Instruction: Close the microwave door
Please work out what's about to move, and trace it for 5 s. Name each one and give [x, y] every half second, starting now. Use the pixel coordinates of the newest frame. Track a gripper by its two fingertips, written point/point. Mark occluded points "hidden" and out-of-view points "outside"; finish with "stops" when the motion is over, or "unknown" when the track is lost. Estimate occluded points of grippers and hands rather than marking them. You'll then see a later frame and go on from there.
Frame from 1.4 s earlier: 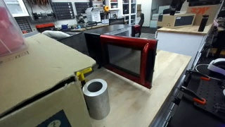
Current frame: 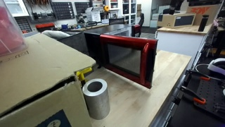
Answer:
red microwave door: [127, 59] [127, 59] [127, 59] [127, 59] [127, 59] [127, 59] [127, 59] [127, 58] [130, 55] [130, 50] [128, 48]
gripper: [176, 10]/[171, 14] [157, 3]/[153, 6] [127, 6]/[126, 9] [107, 12]/[109, 14] [105, 24]/[113, 26] [112, 35]/[122, 37] [120, 46]/[131, 48] [127, 46]/[130, 47] [133, 44]/[133, 44] [134, 41]/[134, 41] [130, 37]/[130, 37]

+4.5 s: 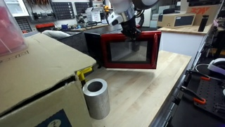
red microwave door: [130, 50] [128, 48] [125, 47] [121, 46] [120, 46] stops
gripper: [134, 41]/[134, 41] [130, 37]/[130, 37] [129, 34]/[129, 34] [127, 33]/[127, 33] [126, 33]/[126, 33] [120, 33]/[124, 34] [116, 11]/[125, 13] [120, 7]/[125, 10] [128, 8]/[127, 13] outside/[124, 5] outside

